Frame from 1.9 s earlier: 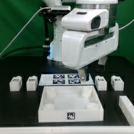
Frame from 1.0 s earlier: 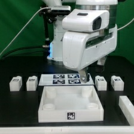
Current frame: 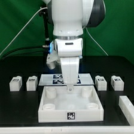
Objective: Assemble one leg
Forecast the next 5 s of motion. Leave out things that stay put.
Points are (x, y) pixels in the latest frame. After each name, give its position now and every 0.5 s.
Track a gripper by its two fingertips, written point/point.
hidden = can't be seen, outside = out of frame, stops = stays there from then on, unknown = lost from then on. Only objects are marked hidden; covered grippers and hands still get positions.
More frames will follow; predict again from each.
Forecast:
white square tabletop: (71, 104) (71, 104) (70, 103) (70, 103) (85, 109) (94, 113) (95, 113) stops
gripper: (70, 91)/(69, 82) (70, 95)/(69, 86) (70, 91)/(69, 90) (70, 91)/(70, 90) (80, 96)/(79, 95) (92, 100)/(92, 100) (92, 102)/(91, 98) (93, 105)/(90, 96) (92, 105)/(89, 96) (98, 91)/(100, 83) (110, 79)/(124, 74)

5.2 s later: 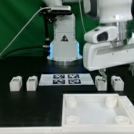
white table leg with tags: (118, 83) (118, 83) (118, 83) (118, 83) (118, 83) (119, 83) (121, 83) (119, 78) (116, 65) (115, 63) (115, 50)
gripper: (109, 80)/(127, 75) (116, 82)/outside (116, 80)/outside (113, 79)/(133, 79) (113, 81)/(132, 81) (114, 83)/(129, 83) (117, 83)/(125, 83) (117, 83)/(125, 83) (113, 69)/(122, 68) (111, 61)/(121, 60) (106, 45)/(118, 44)

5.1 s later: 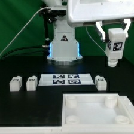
white table leg with tags: (115, 46) (116, 64) (116, 79) (118, 86) (120, 92) (120, 97) (121, 101) (124, 104) (125, 104) (125, 105) (125, 106)
gripper: (109, 41)/(121, 40) (107, 45)/(119, 44) (110, 77)/(122, 76) (115, 82)/(128, 81) (119, 81)/(132, 79) (109, 94)/(121, 93) (115, 94)/(128, 93) (117, 99)/(130, 98) (118, 99)/(130, 98) (116, 101)/(132, 99) (110, 102)/outside

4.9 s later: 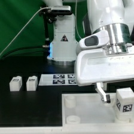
gripper: (110, 102)/outside (110, 102)/outside (110, 95)/outside (109, 97)/outside (116, 98)/outside (118, 97)/(132, 95) (117, 92)/(129, 95) (121, 93)/(130, 98) (116, 91)/outside (112, 93)/outside (114, 97)/outside

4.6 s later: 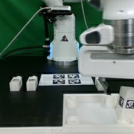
gripper: (112, 94)/outside (117, 97)/outside (119, 95)/(133, 98) (123, 95)/(129, 101) (117, 93)/outside (113, 96)/outside (114, 98)/outside (119, 97)/(133, 99) (120, 96)/(126, 102) (122, 96)/(126, 102) (117, 95)/outside

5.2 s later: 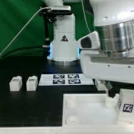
white table leg with tags: (126, 107) (125, 107) (124, 107) (124, 107) (124, 108) (125, 108) (123, 108) (122, 108) (124, 108) stops
gripper: (113, 98)/outside (117, 101)/(133, 102) (117, 100)/(128, 104) (119, 99)/(122, 104) (114, 97)/(132, 106) (109, 100)/outside (113, 103)/(132, 102) (115, 101)/(125, 105) (117, 100)/(120, 106) (113, 99)/(132, 108) (107, 103)/outside

